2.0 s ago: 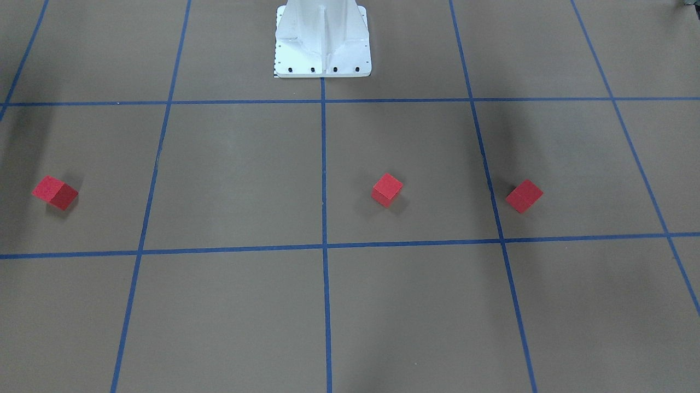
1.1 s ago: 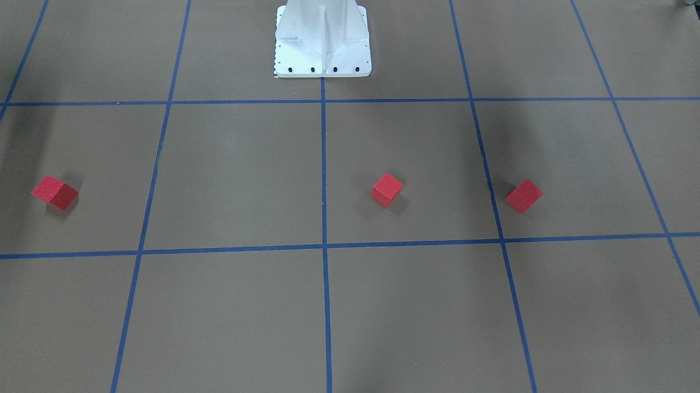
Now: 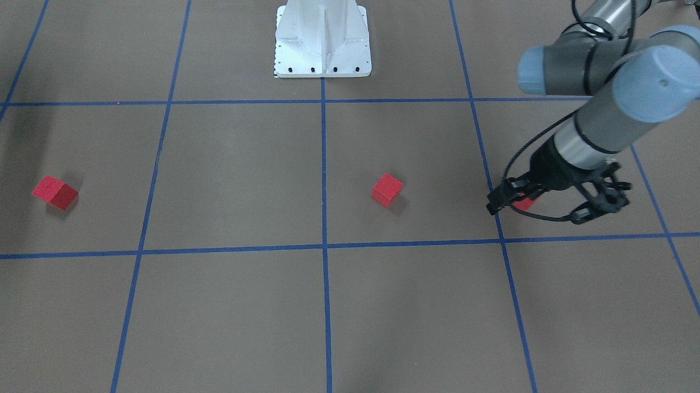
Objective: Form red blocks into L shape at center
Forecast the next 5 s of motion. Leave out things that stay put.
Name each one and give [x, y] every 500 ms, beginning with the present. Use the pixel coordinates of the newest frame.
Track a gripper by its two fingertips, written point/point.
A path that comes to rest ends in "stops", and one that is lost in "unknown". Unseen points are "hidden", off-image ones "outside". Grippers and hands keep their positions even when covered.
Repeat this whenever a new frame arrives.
red block: [387, 190] [387, 190] [387, 190] [387, 190] [387, 190] [387, 190] [384, 189] [376, 192] [351, 209] [327, 225] [327, 231]
robot's left gripper: [520, 197]/[484, 210] [431, 172]/[397, 189] [403, 165]/[371, 183] [399, 176]/[368, 195] [401, 178]/[371, 197] [403, 182]/[374, 200] [395, 185]/[377, 196] [382, 183]/[360, 191] [343, 211]/[318, 213] [340, 233]/[316, 232] [342, 238]/[319, 238]

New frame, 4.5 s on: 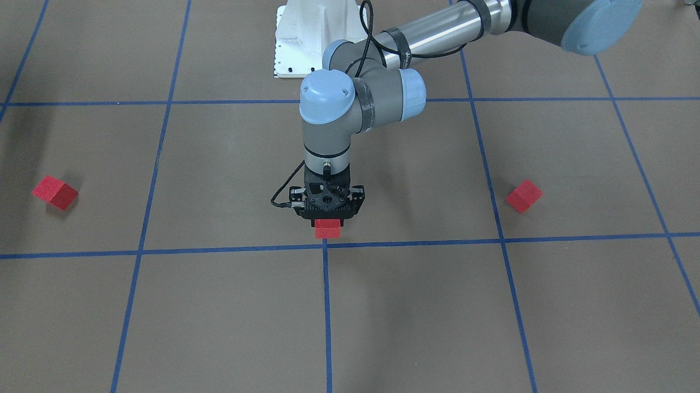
red block: [327, 225] [327, 231] [327, 238] [326, 240] stops
robot's left gripper: [340, 233]/[316, 232] [342, 238]/[319, 238] [338, 239]/[314, 239] [333, 240]/[309, 240] [338, 241]/[307, 242] [335, 237]/[292, 237] [355, 246]/[308, 247] [405, 246]/[358, 249] [427, 250]/[381, 252] stops
robot's right gripper: outside outside outside outside outside outside outside outside [15, 177]/outside [51, 190]/[16, 180] [60, 195]/[23, 185]

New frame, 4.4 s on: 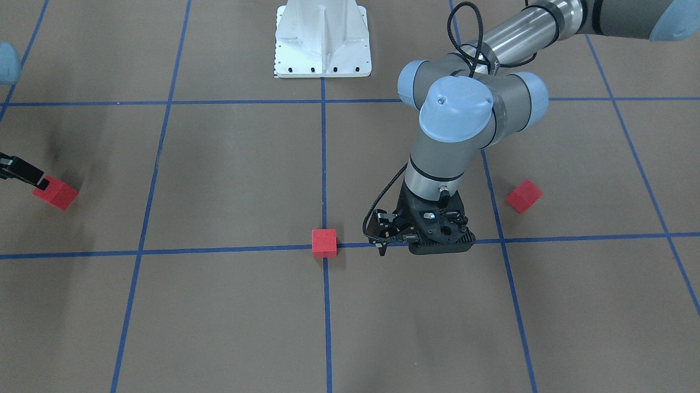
red block: [55, 193] [55, 193] [55, 193] [55, 193] [57, 194] [58, 194] [81, 199] [104, 204] [169, 196] [255, 178] hidden
robot's left gripper: [429, 250]/[383, 253] [429, 250]/[383, 253] [428, 250]/[382, 252] [429, 250]/[383, 253] [431, 250]/[385, 253] [432, 250]/[387, 253] [436, 252]/[391, 255] [481, 254]/[434, 254] [529, 248]/[483, 246] [575, 243]/[529, 239] [586, 235]/[541, 232]
robot's right gripper: [43, 187]/[8, 177] [58, 194]/[22, 185] [67, 195]/[30, 186] [70, 198]/[34, 188] [66, 202]/[30, 191] [71, 201]/[40, 192] [78, 205]/[57, 201] [121, 209]/[97, 211] [220, 193]/[194, 197] [290, 172]/[265, 177] [316, 181]/[291, 185]

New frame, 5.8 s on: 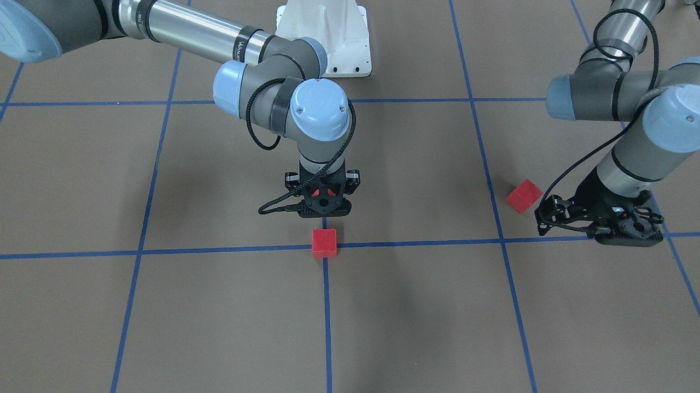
red block: [323, 199] [322, 205] [321, 212] [322, 217] [325, 220] [324, 222] [324, 224] [324, 225] stops
robot's right gripper: [335, 198]/[312, 200] [334, 208]/[311, 209] [333, 214]/[310, 215] [335, 217]/[312, 218] [338, 218]/[315, 220] [336, 219]/[313, 221] [336, 221]/[313, 223] [337, 223]/[314, 225] stops

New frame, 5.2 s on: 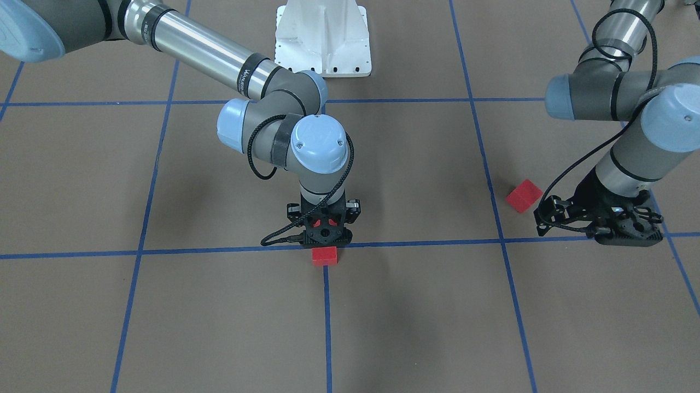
robot's left gripper: [585, 235]/[541, 233] [585, 235]/[540, 233] [586, 234]/[541, 232] [583, 215]/[543, 219] [553, 206]/[518, 216] [556, 202]/[523, 214] [555, 201]/[523, 214] [548, 199]/[517, 214] [544, 195]/[513, 209] [544, 193]/[515, 207] [533, 195]/[515, 203]
robot's right gripper: [337, 229]/[314, 230] [346, 226]/[306, 230] [347, 227]/[305, 231] [320, 225]/[274, 226] [294, 229]/[247, 229] [289, 231]/[242, 230] [286, 232]/[240, 231] stops

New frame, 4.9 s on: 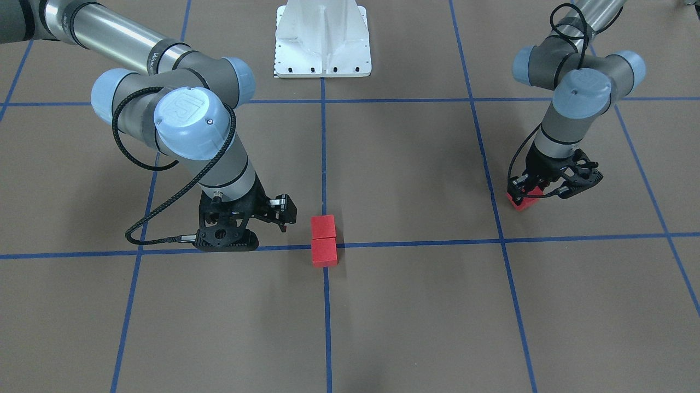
red block: [524, 196] [503, 202] [483, 207] [462, 214] [439, 223] [428, 235] [428, 247] [411, 253] [394, 258] [382, 257] [370, 256]
robot's left gripper: [534, 196]/[517, 204] [522, 192]/[502, 197] [492, 207]/[468, 206] [466, 222]/[439, 220] [441, 227]/[415, 228] [438, 237]/[415, 246] [431, 250]/[415, 266] [412, 251]/[401, 271] [399, 250]/[392, 273] [378, 244]/[374, 267] [369, 243]/[368, 266]
robot's right gripper: [283, 228]/[237, 229] [282, 228]/[237, 228] [278, 229]/[233, 229] [270, 232]/[227, 234] [264, 236]/[219, 238] [249, 244]/[204, 245] [238, 248]/[192, 249] [235, 249]/[189, 250] [226, 250]/[182, 249] [197, 256]/[152, 253] [177, 258]/[131, 254]

